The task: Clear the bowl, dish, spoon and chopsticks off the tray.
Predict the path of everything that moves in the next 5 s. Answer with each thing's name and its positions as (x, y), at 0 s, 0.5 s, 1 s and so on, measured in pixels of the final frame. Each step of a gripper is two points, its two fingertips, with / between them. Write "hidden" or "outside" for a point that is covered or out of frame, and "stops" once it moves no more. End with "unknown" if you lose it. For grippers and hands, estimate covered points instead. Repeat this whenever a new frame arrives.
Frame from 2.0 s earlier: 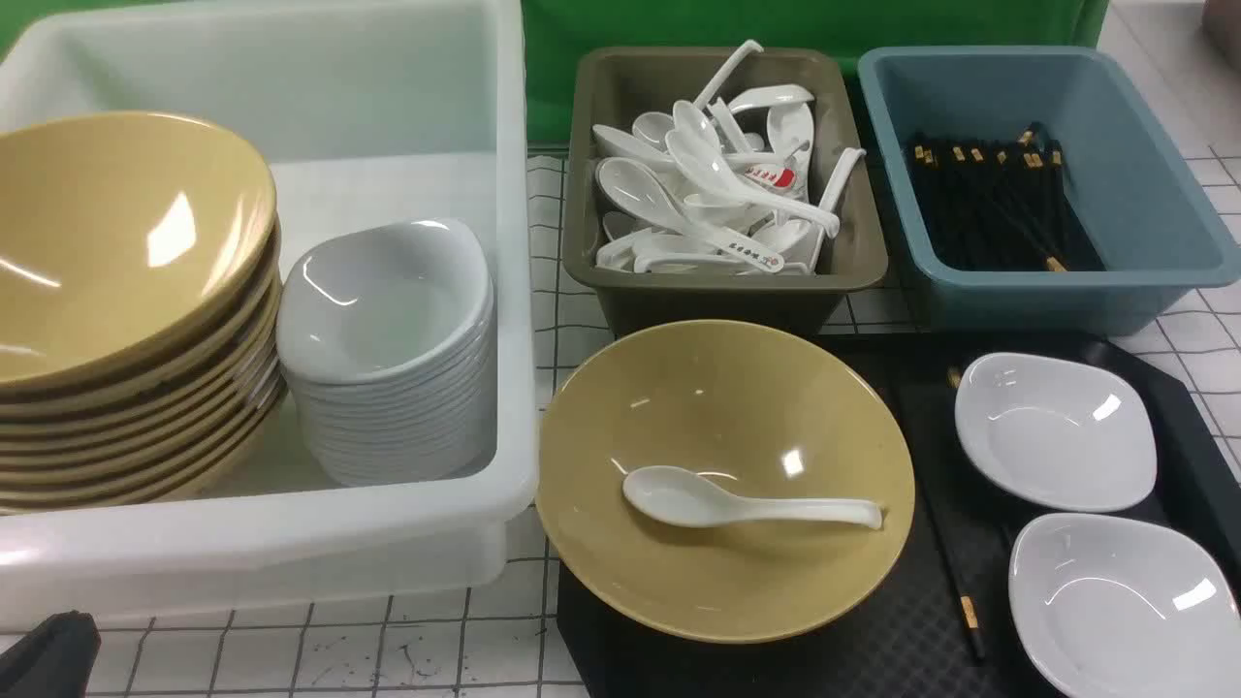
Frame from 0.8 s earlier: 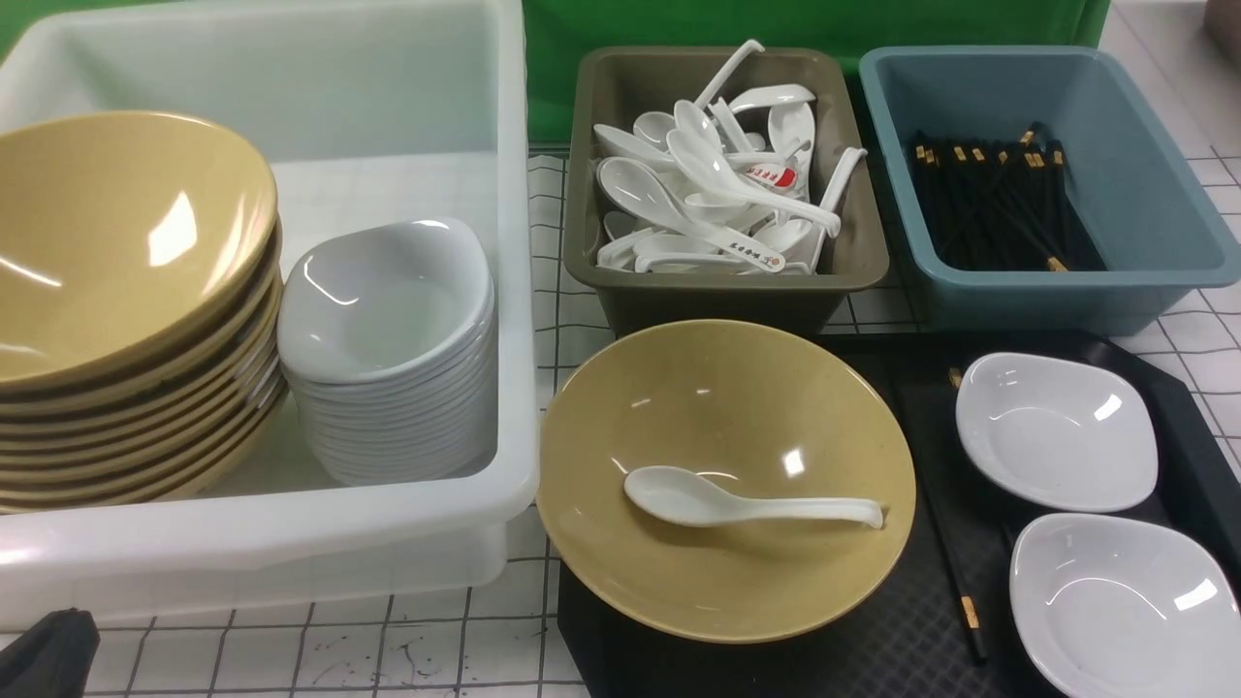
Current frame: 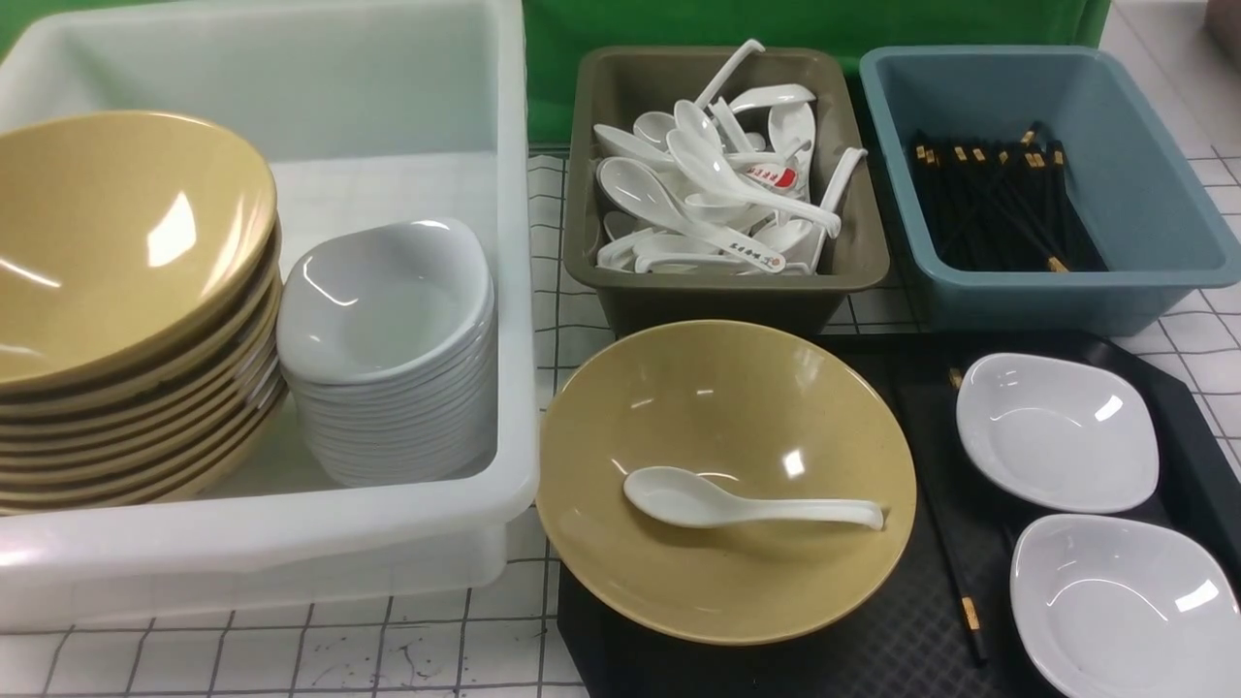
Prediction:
white soup spoon: (741, 502) (741, 502) (741, 502) (741, 502) (736, 476) (710, 345) (684, 214) (677, 190) stops
large tan bowl: (725, 481) (725, 481) (725, 481) (725, 481) (725, 481) (725, 481) (725, 481) (728, 485) (732, 490) (775, 468) (679, 277)
robot's left gripper: outside outside (611, 366)/(613, 368) (745, 450)/(765, 533) (771, 497)/(778, 534) (847, 143)/(850, 147) (704, 156)/(762, 197) (665, 283)/(739, 332) (618, 367)/(682, 420) (671, 383)/(689, 398) (623, 111)/(627, 113)
robot's right gripper: outside outside (1203, 582)/(1209, 578) (1147, 601)/(1152, 596) (1146, 600)/(1151, 596) (1149, 583)/(1154, 578) stops

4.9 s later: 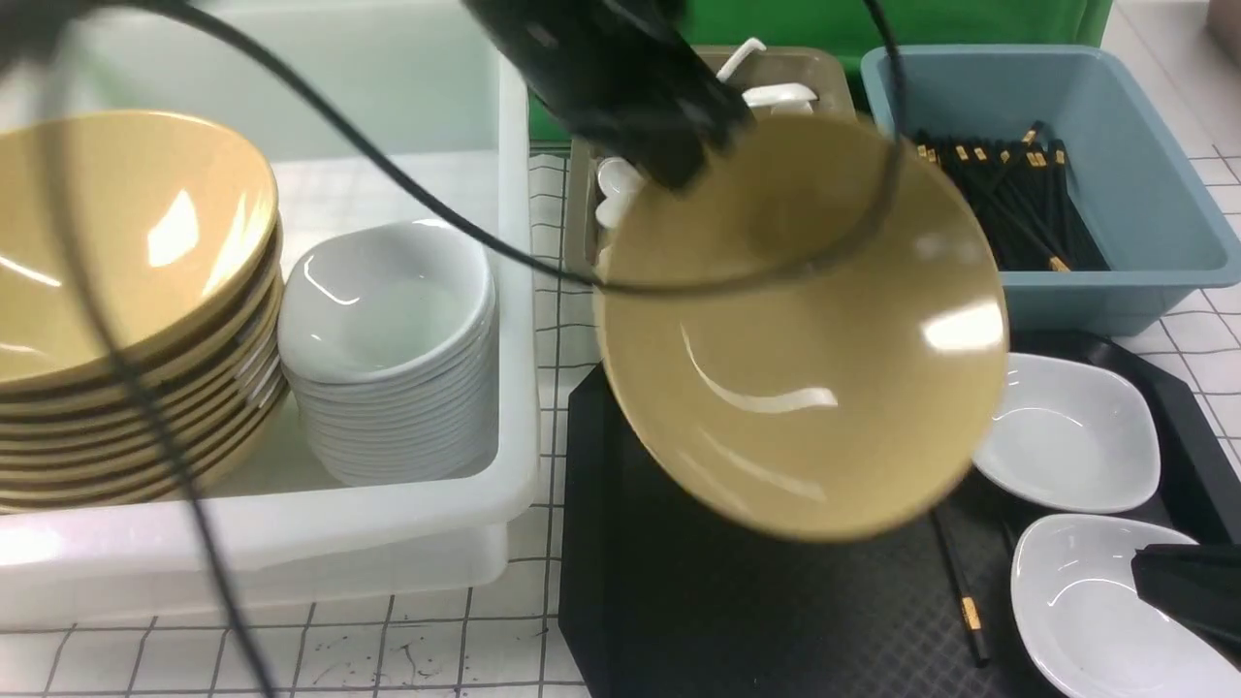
large tan bowl: (801, 326) (190, 81) (112, 223) (107, 229) stops
small white dish: (1127, 611) (1127, 611) (1127, 611) (1127, 611) (1127, 611) (1127, 611) (1056, 511) (809, 373) (456, 271) (386, 293) (386, 293)
robot's left gripper: (680, 171)/(683, 173) outside outside outside outside/(53, 43) outside outside outside outside outside outside
robot's right gripper: (1147, 574)/(1155, 568) (1147, 569)/(1157, 561) (1146, 564)/(1159, 555) (1081, 524)/(1156, 497) (1196, 587)/outside (1167, 657)/outside (1158, 612)/(1189, 617) (941, 271)/(952, 271) (510, 216)/(525, 215) (771, 280)/(821, 249) (1053, 506)/(1058, 505)

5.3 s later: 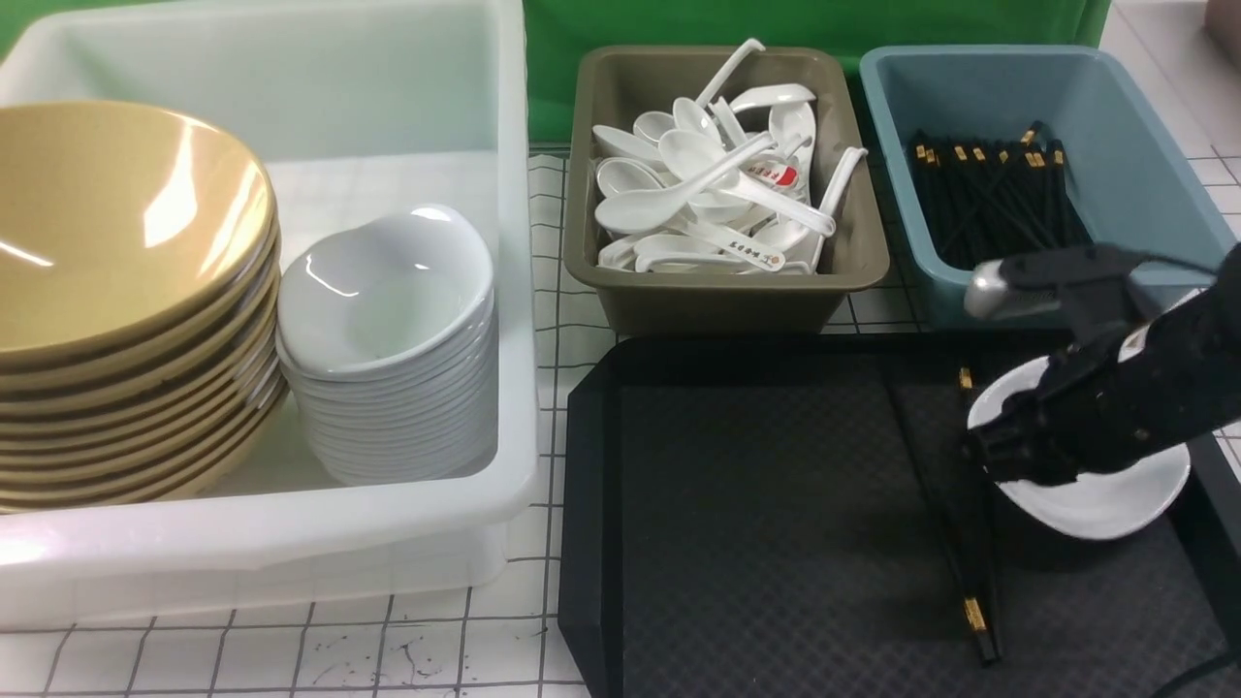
small white dish: (1078, 448) (1074, 442) (1061, 447) (949, 396) (602, 202) (385, 286) stops
black chopstick with gold band: (937, 516) (937, 516) (936, 516) (935, 518) (935, 518) (935, 518) (939, 517) (950, 507) (968, 463) (986, 490) (999, 510)
black chopstick with gold band: (979, 506) (979, 506) (972, 506) (942, 506) (942, 506) (942, 506) (945, 505) (950, 495) (960, 452) (921, 492) (889, 521)
robot's right gripper: (991, 468)/(1015, 463) (1118, 438)/(1193, 450) (1080, 434)/(1146, 439) (1098, 405)/(1108, 405) (619, 157)/(629, 155) (470, 168)/(530, 154) (948, 485)/(1010, 467) (946, 537)/(979, 525) (980, 494)/(997, 484) (996, 494)/(1000, 491) (875, 513)/(913, 495)

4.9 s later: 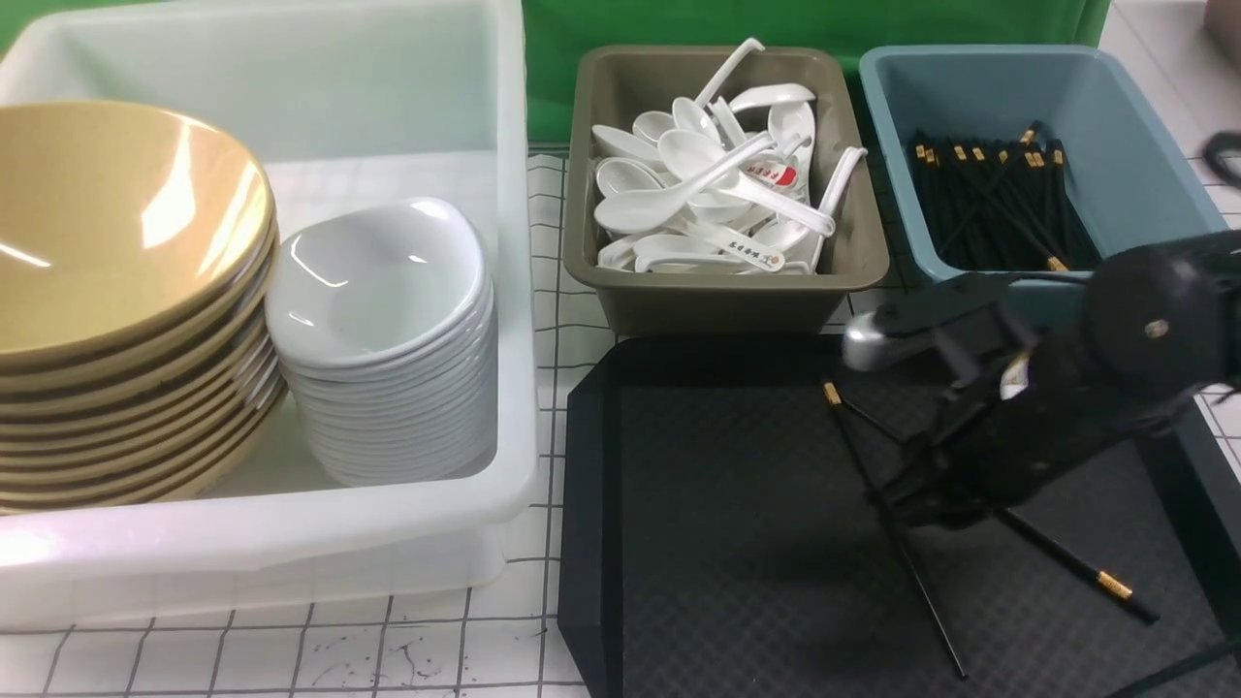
black chopstick with gold band: (999, 510) (999, 510) (999, 510) (999, 510) (999, 510) (999, 510) (971, 519) (968, 413) (966, 299) (964, 200) (964, 200)
black chopstick with gold band: (892, 522) (881, 520) (919, 395) (994, 155) (946, 198) stops
robot's right gripper: (912, 510)/(937, 498) (866, 509)/(875, 503) (920, 264)/(928, 258) (997, 147)/(1005, 145) (1007, 163)/(1040, 155) (1081, 528)/(1132, 511) (1018, 570)/(1028, 563) (1007, 150)/(1019, 142) (1019, 202)/(1036, 200) outside outside

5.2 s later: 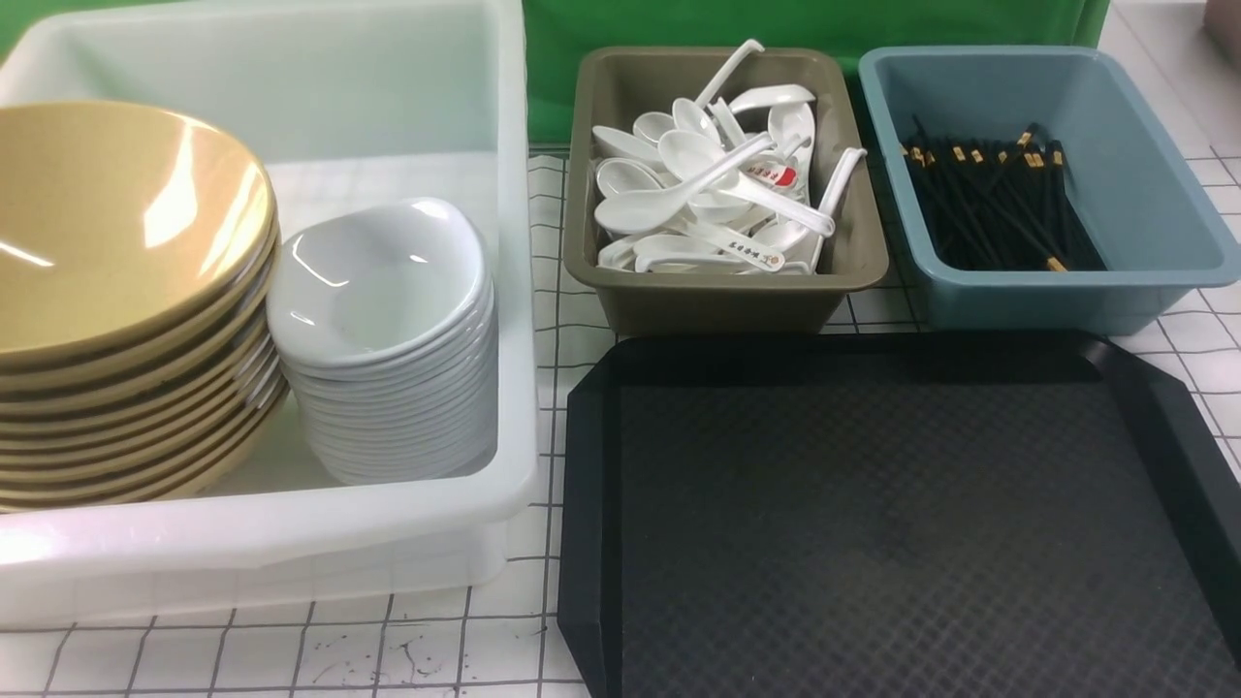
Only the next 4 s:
robot's left gripper: outside outside outside outside outside (84, 637)/(84, 637) stops

